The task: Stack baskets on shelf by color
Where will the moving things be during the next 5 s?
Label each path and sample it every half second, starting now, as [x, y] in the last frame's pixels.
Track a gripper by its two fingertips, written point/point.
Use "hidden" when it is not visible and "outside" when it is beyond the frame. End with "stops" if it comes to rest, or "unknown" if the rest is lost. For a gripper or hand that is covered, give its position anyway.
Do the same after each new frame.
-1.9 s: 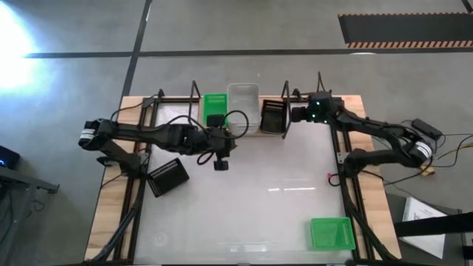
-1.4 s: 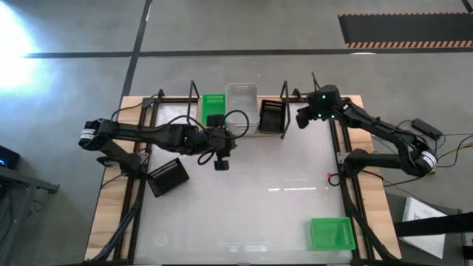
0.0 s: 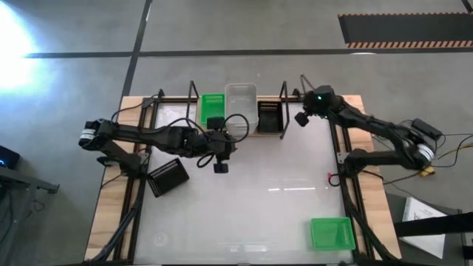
black plastic basket: [168, 177] [168, 177] [168, 177] [168, 177] [168, 177] [168, 177] [167, 176] [198, 181] [237, 189] [252, 192] [261, 184]
robot's left gripper: [236, 139]/[236, 146] [229, 176]/[229, 184] [202, 199]/[203, 205] [202, 199]/[203, 205] [207, 198]/[208, 204] [180, 193]/[182, 199] [170, 181]/[173, 186] [208, 192]/[208, 192] [245, 202]/[245, 202] [249, 206]/[249, 206] [248, 200]/[247, 202]
robot's right gripper: [301, 100]/[301, 100] [297, 131]/[297, 131] [291, 190]/[291, 190] [309, 227]/[309, 227] [314, 245]/[316, 238] [314, 234]/[318, 223] [291, 227]/[293, 216] [290, 226]/[291, 215] [274, 220]/[271, 211] [266, 204]/[264, 200] [269, 203]/[269, 203]

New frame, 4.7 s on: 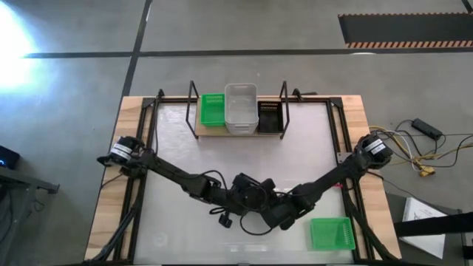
black plastic basket: [251, 191] [267, 180] [267, 119] [271, 113] stops
robot's left gripper: [249, 206]/[249, 206] [240, 188]/[238, 194] [234, 188]/[235, 195] [235, 192]/[236, 199] stops
robot's right gripper: [265, 203]/[264, 202] [277, 199]/[277, 199] [270, 140]/[270, 140] [272, 120]/[272, 120] [272, 126]/[272, 126] [271, 127]/[271, 122] [268, 125]/[270, 121] [271, 123]/[271, 123] [269, 124]/[269, 124] [266, 124]/[266, 124] [275, 174]/[275, 174]

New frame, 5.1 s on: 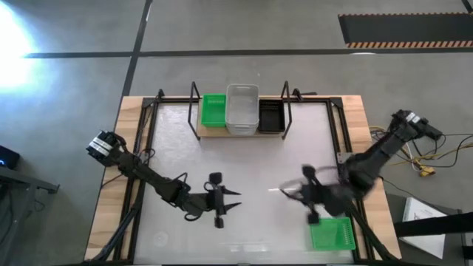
green plastic basket: [332, 233] [326, 227] [321, 220] [282, 208] [282, 209] [282, 209] [285, 206] [285, 206] [286, 205] [285, 205] [272, 191]
robot's left gripper: [240, 193]/[240, 200] [268, 200]/[267, 207] [253, 197]/[253, 204] [243, 205]/[243, 212] [255, 210]/[254, 217] [265, 222]/[261, 227] [271, 220]/[267, 225] [276, 212]/[269, 222] [272, 209]/[269, 213] [269, 211]/[267, 215] [269, 211]/[269, 211]
robot's right gripper: [285, 192]/[285, 192] [321, 231]/[321, 231] [304, 213]/[304, 213] [254, 208]/[254, 208] [293, 218]/[293, 218] [303, 224]/[303, 224] [301, 223]/[301, 223] stops

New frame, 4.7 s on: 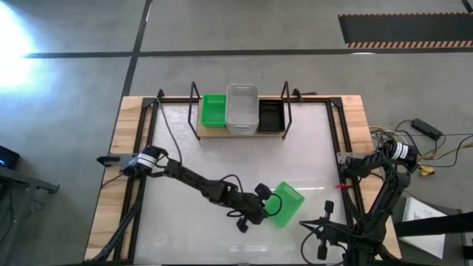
green plastic basket: [283, 204] [264, 182] [247, 155] [230, 128] [217, 107] stops
robot's left gripper: [270, 215]/[269, 216] [259, 203]/[259, 203] [216, 152]/[216, 152] [209, 120]/[209, 120] [213, 120]/[213, 120] [211, 116]/[211, 117] [213, 115]/[213, 117] [217, 150]/[218, 152] [221, 158]/[221, 159] [222, 151]/[222, 152] [205, 139]/[206, 140]
robot's right gripper: [300, 223]/[300, 223] [300, 222]/[300, 222] [300, 220]/[300, 220] [297, 218]/[297, 218] [297, 218]/[297, 218] [297, 218]/[297, 218] [297, 216]/[297, 216] [278, 213]/[278, 213] [287, 167]/[287, 167] [299, 159]/[299, 159] [299, 163]/[299, 163]

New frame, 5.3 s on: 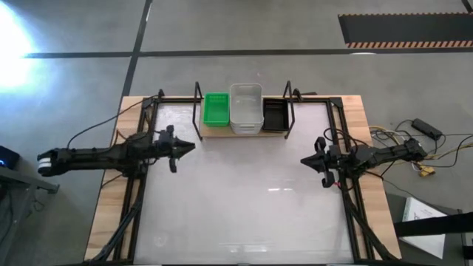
robot's left gripper: [196, 144]/[196, 146] [189, 154]/[189, 155] [190, 158]/[189, 159] [190, 155]/[190, 157] [191, 156]/[191, 158] [192, 157]/[192, 159] [192, 157]/[192, 159] [192, 157]/[192, 159] [188, 153]/[188, 154] stops
robot's right gripper: [299, 163]/[299, 163] [299, 163]/[299, 163] [299, 163]/[299, 163] [299, 162]/[299, 162] [298, 154]/[298, 154] [298, 149]/[298, 149] [296, 155]/[296, 155] [296, 155]/[296, 155] [300, 164]/[300, 164] stops

